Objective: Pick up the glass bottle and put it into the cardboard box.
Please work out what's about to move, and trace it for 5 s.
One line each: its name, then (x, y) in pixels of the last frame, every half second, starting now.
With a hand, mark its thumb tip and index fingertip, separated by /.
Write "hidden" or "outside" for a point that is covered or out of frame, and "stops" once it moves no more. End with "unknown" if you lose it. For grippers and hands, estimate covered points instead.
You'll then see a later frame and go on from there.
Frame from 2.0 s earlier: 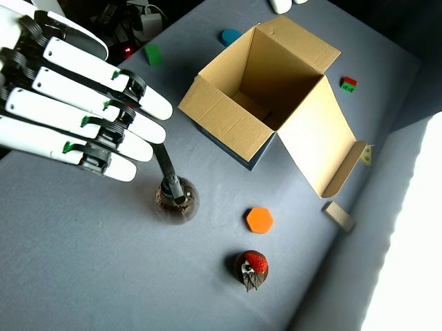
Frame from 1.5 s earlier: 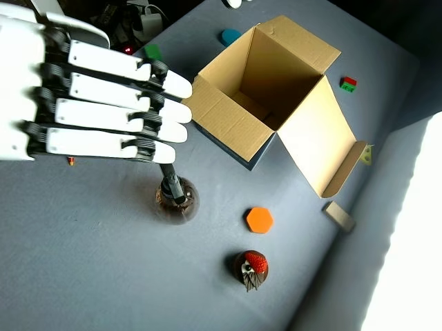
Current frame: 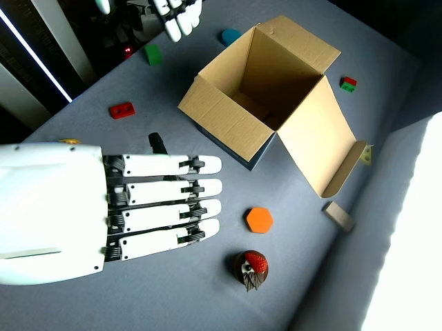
brown glass spray bottle: (173, 189) (173, 189) (173, 189) (173, 189) (173, 189) (173, 189) (173, 189) (174, 192) (169, 203) (180, 154) hidden
left robot hand: (138, 168)/(219, 164) (153, 167)/(224, 160) (168, 181)/(233, 174) (172, 185)/(234, 177) (172, 186)/(234, 178) (171, 188)/(233, 180) (168, 188)/(228, 180) (164, 189)/(201, 183) (151, 201)/(187, 198) (148, 137)/(194, 135) (193, 65)/(230, 71)
right robot hand: (106, 12)/(175, 39) (98, 29)/(167, 55) (108, 40)/(175, 61) (120, 50)/(184, 69) (130, 59)/(192, 76) (135, 65)/(194, 81) (141, 68)/(196, 80) (143, 71)/(197, 81) stops

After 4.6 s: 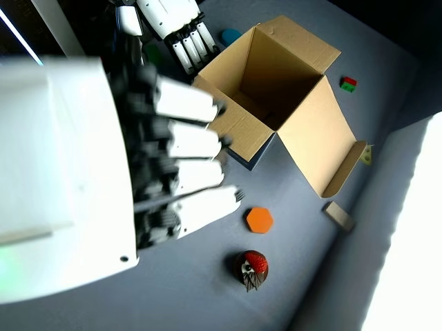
brown glass spray bottle: (183, 141) hidden hidden (253, 52) (262, 60) (266, 67) (265, 73) (264, 77) stops
left robot hand: (148, 121)/(197, 119) (204, 52)/(238, 59) (224, 33)/(259, 34) (245, 14)/(280, 10) (247, 25)/(280, 22) (247, 35)/(279, 32) (247, 44)/(277, 40) (247, 50)/(277, 46) (246, 54)/(276, 50) (246, 56)/(277, 51) (251, 51)/(299, 44)

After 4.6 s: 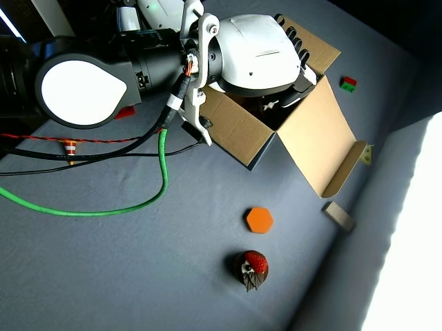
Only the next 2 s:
left robot hand: (246, 56)/(278, 51) (252, 50)/(304, 43) (198, 83)/(257, 84) (123, 117)/(189, 131) (93, 123)/(166, 147)
right robot hand: (144, 74)/(197, 83) (140, 71)/(196, 81) (124, 56)/(188, 74) (117, 38)/(192, 63) (121, 26)/(201, 52)

